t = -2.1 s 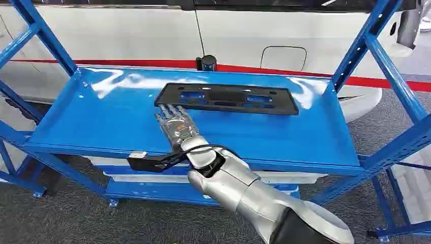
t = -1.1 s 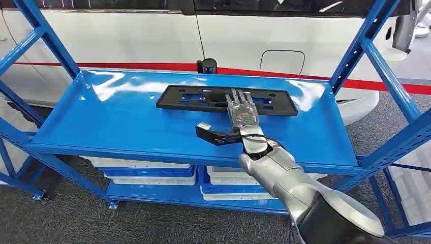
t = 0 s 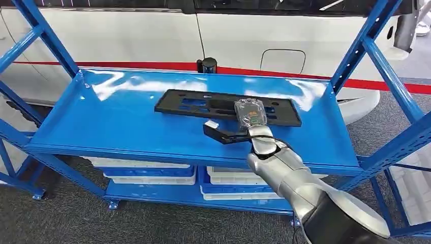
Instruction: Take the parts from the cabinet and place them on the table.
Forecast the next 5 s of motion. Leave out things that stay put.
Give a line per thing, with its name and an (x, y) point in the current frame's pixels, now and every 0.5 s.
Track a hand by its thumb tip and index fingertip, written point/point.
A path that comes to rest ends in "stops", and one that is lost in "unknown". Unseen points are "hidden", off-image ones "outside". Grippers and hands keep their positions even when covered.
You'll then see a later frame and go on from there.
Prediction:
black license plate holder: (228, 108) (230, 109) (219, 76) (266, 43) (274, 41) (283, 44) (293, 47) (303, 47) (315, 49) (327, 50) (337, 50)
right robot hand: (239, 117)/(237, 101) (239, 120)/(236, 103) (237, 102)/(237, 81) (274, 85)/(285, 67) (286, 91)/(301, 78) (284, 92)/(305, 82) (289, 94)/(309, 84) (295, 95)/(312, 83) (304, 96)/(322, 84) (314, 97)/(332, 86) (322, 98)/(341, 88)

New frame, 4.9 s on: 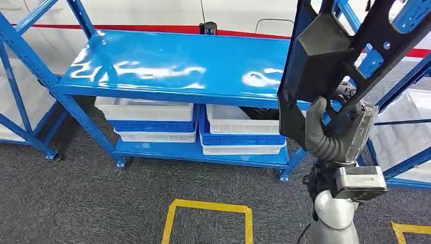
black license plate holder: (337, 51) (340, 49) (344, 51) (346, 63) (344, 73) (346, 67) (343, 62) (350, 51) (350, 34) (377, 40) (392, 55)
right robot hand: (321, 98)/(341, 88) (323, 98)/(343, 87) (325, 99)/(345, 90) (324, 111)/(344, 102) (324, 119)/(343, 109) (324, 113)/(343, 104) (322, 109)/(341, 101) (328, 99)/(347, 94) (330, 81)/(348, 73) (353, 87)/(372, 83) (371, 101)/(390, 97)

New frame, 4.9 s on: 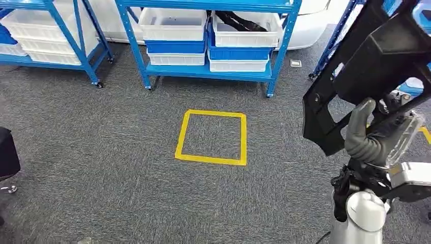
black license plate holder: (391, 54) (399, 60) (398, 66) (397, 78) (378, 84) (361, 73) (322, 63) (291, 58) (264, 56) (244, 55) (239, 60)
right robot hand: (370, 100)/(389, 96) (378, 105)/(397, 101) (378, 113)/(398, 108) (377, 122)/(397, 118) (364, 127)/(382, 122) (350, 115)/(367, 111) (314, 102)/(333, 98) (288, 97)/(307, 91) (266, 94)/(284, 86) (249, 93)/(268, 84) (245, 97)/(263, 88)

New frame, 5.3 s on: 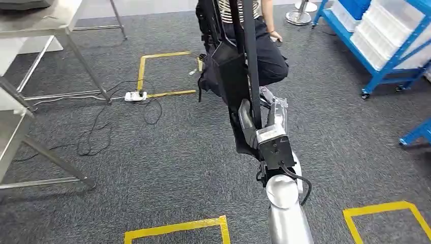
black license plate holder: (238, 64) (238, 62) (253, 57) (268, 52) (283, 47) (303, 42) (307, 38) (301, 34) (293, 41) (279, 53) (273, 69)
right robot hand: (245, 100)/(263, 91) (245, 99)/(264, 91) (258, 95)/(278, 87) (272, 91)/(291, 83) (285, 88)/(305, 79) (303, 81)/(323, 74) (308, 78)/(326, 69) (303, 75)/(319, 65) (301, 84)/(311, 68) (292, 89)/(296, 68) (283, 94)/(285, 71)

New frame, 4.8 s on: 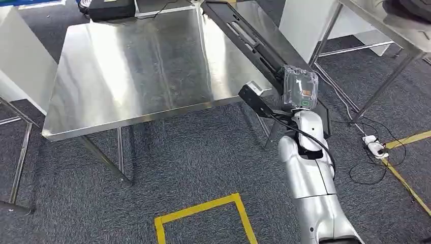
black license plate holder: (269, 62) (277, 79) (271, 78) (269, 79) (268, 80) (266, 81) (265, 81) (263, 81) (261, 82) (284, 88) (286, 102)
right robot hand: (283, 91)/(284, 68) (284, 98)/(286, 76) (277, 98)/(279, 76) (276, 99)/(278, 77) (274, 100)/(276, 78) (273, 100)/(275, 79) (272, 100)/(273, 78) (271, 99)/(270, 78) (269, 100)/(268, 79) (285, 105)/(287, 84) (290, 107)/(296, 80)

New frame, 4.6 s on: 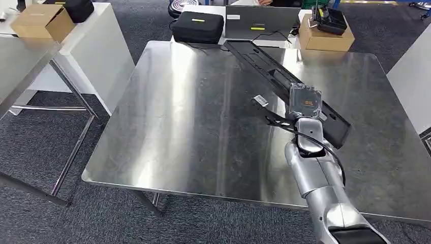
black license plate holder: (290, 90) (285, 105) (277, 118) (265, 127) (257, 134) (264, 131) (264, 131) (261, 131) (257, 131) (258, 121) (260, 108)
right robot hand: (290, 107)/(292, 85) (290, 107)/(296, 78) (286, 108)/(294, 76) (277, 110)/(283, 81) (268, 111)/(270, 86) (256, 111)/(253, 88) (255, 111)/(251, 88) (286, 125)/(292, 91) (324, 142)/(344, 94) (330, 149)/(349, 98) (327, 154)/(342, 102)

